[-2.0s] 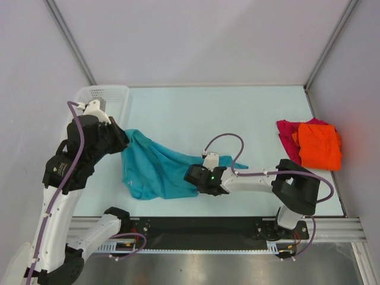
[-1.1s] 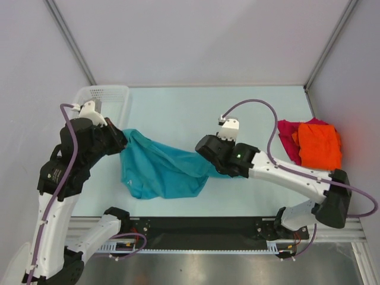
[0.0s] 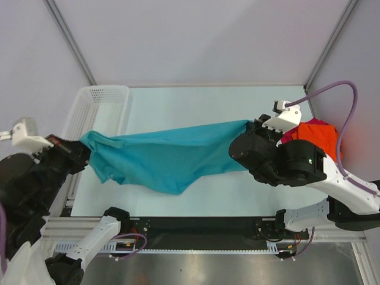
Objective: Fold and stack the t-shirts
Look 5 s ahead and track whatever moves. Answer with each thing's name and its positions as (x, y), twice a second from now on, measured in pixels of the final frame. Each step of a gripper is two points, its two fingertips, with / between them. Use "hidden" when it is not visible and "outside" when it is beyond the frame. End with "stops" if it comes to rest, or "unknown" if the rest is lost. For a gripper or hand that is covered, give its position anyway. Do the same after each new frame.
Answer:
teal t-shirt: (168, 154) (165, 157) (172, 154) (171, 152) (170, 150) (183, 142) (192, 135) (194, 141) (195, 135) stops
robot's left gripper: (91, 138)/(91, 138) (75, 149)/(75, 149) (81, 148)/(81, 148) (75, 149)/(75, 149) (62, 142)/(62, 142) (94, 120)/(94, 120) (122, 101)/(122, 101) (139, 113)/(139, 113) (145, 94)/(145, 94) (148, 104)/(148, 104) (149, 98)/(149, 98)
robot's right gripper: (250, 122)/(250, 122) (261, 114)/(261, 114) (266, 108)/(266, 108) (272, 103)/(272, 103) (280, 98)/(280, 98) (290, 96)/(290, 96) (293, 90)/(293, 90) (267, 111)/(267, 111) (257, 98)/(257, 98) (254, 104)/(254, 104) (254, 93)/(254, 93)

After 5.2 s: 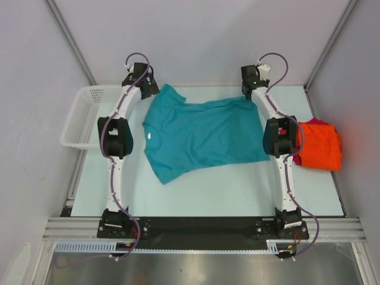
robot's left gripper: (138, 101)/(154, 94) (135, 112)/(151, 105) (129, 127)/(147, 120) (140, 147)/(160, 142) (147, 172)/(166, 168) (155, 179)/(174, 174) (159, 180)/(178, 175) (166, 179)/(179, 175) (176, 177)/(176, 177) (171, 158)/(171, 158) (167, 167)/(168, 167)
robot's right gripper: (253, 93)/(261, 96) (251, 96)/(263, 100) (238, 122)/(251, 124) (237, 137)/(250, 139) (231, 140)/(245, 142) (233, 142)/(246, 143) (235, 141)/(248, 142) (238, 140)/(250, 141) (239, 140)/(251, 141) (234, 143)/(245, 143) (233, 144)/(243, 144)

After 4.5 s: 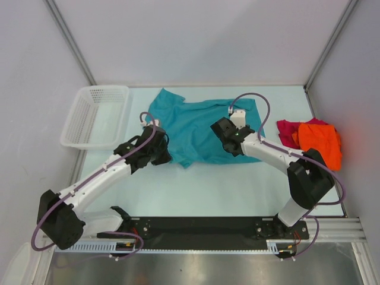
robot's left gripper: (170, 158)/(170, 158) (168, 167)/(168, 167) (181, 142)/(181, 142) (163, 140)/(181, 135) (161, 153)/(180, 149) (165, 155)/(183, 151) (168, 149)/(186, 145) (169, 149)/(186, 146) (180, 149)/(180, 149) (174, 145)/(174, 145) (155, 169)/(167, 166)
robot's right gripper: (234, 143)/(245, 143) (233, 144)/(243, 144) (230, 146)/(240, 146) (230, 147)/(239, 146) (229, 148)/(238, 147) (229, 149)/(237, 148) (229, 148)/(237, 148) (230, 149)/(238, 148) (232, 148)/(240, 148) (233, 150)/(241, 149) (236, 148)/(244, 148)

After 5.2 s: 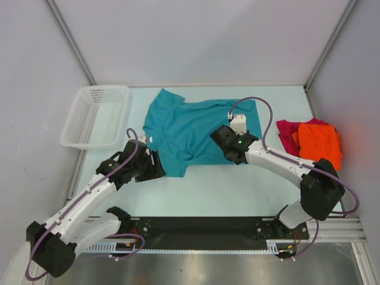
teal t-shirt: (199, 132) (199, 132) (199, 133) (199, 133) (199, 133) (199, 133) (198, 134) (197, 135) (196, 139) (194, 142) (192, 143)
robot's left gripper: (151, 177)/(165, 174) (154, 175)/(169, 172) (163, 163)/(177, 161) (161, 180)/(175, 177) (161, 173)/(175, 169) (171, 164)/(185, 161) (171, 168)/(183, 164) (160, 187)/(173, 182) (158, 191)/(171, 185) (154, 196)/(168, 189) (153, 198)/(166, 192)
robot's right gripper: (237, 148)/(245, 148) (237, 150)/(245, 150) (239, 150)/(247, 150) (245, 147)/(253, 147) (243, 148)/(251, 148) (244, 148)/(252, 148) (246, 147)/(253, 147) (243, 148)/(250, 148) (244, 153)/(252, 153) (249, 162)/(255, 162) (246, 169)/(253, 170)

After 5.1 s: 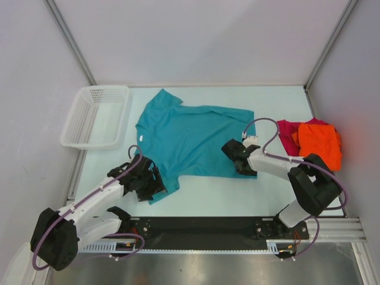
teal t-shirt: (192, 143) (192, 143) (192, 143) (192, 143) (192, 143) (192, 144) (193, 145) (193, 146) (194, 149) (195, 152) (192, 156)
robot's left gripper: (152, 198)/(166, 192) (151, 199)/(165, 193) (155, 191)/(169, 185) (156, 190)/(170, 184) (152, 193)/(165, 186) (151, 198)/(164, 190) (151, 197)/(165, 190) (159, 195)/(169, 188) (163, 190)/(163, 190) (156, 197)/(156, 197) (146, 205)/(158, 199)
robot's right gripper: (245, 171)/(253, 172) (251, 183)/(258, 184) (240, 175)/(248, 175) (239, 170)/(247, 170) (240, 169)/(247, 169) (243, 174)/(250, 176) (243, 179)/(251, 180) (245, 180)/(247, 180) (248, 183)/(248, 183) (255, 195)/(255, 195) (255, 198)/(255, 198)

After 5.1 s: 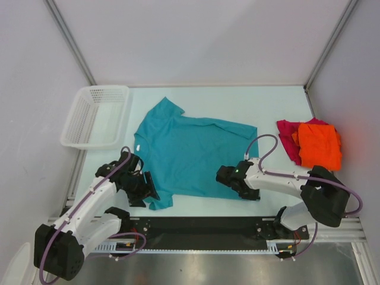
teal t-shirt: (192, 156) (192, 156) (192, 156) (194, 155) (196, 154) (198, 153) (198, 153) (198, 153) (196, 148) stops
robot's left gripper: (146, 205)/(159, 199) (143, 201)/(161, 192) (147, 190)/(165, 181) (149, 182)/(167, 174) (149, 181)/(167, 173) (154, 179)/(171, 171) (156, 178)/(172, 168) (158, 170)/(174, 160) (148, 156)/(164, 146) (153, 163)/(170, 155) (150, 177)/(168, 168)
robot's right gripper: (254, 197)/(254, 197) (248, 191)/(248, 191) (244, 183)/(244, 183) (247, 174)/(247, 174) (251, 171)/(251, 171) (251, 170)/(251, 170) (243, 166)/(243, 166) (244, 167)/(244, 167) (244, 167)/(244, 167) (243, 167)/(243, 167) (245, 170)/(245, 170)

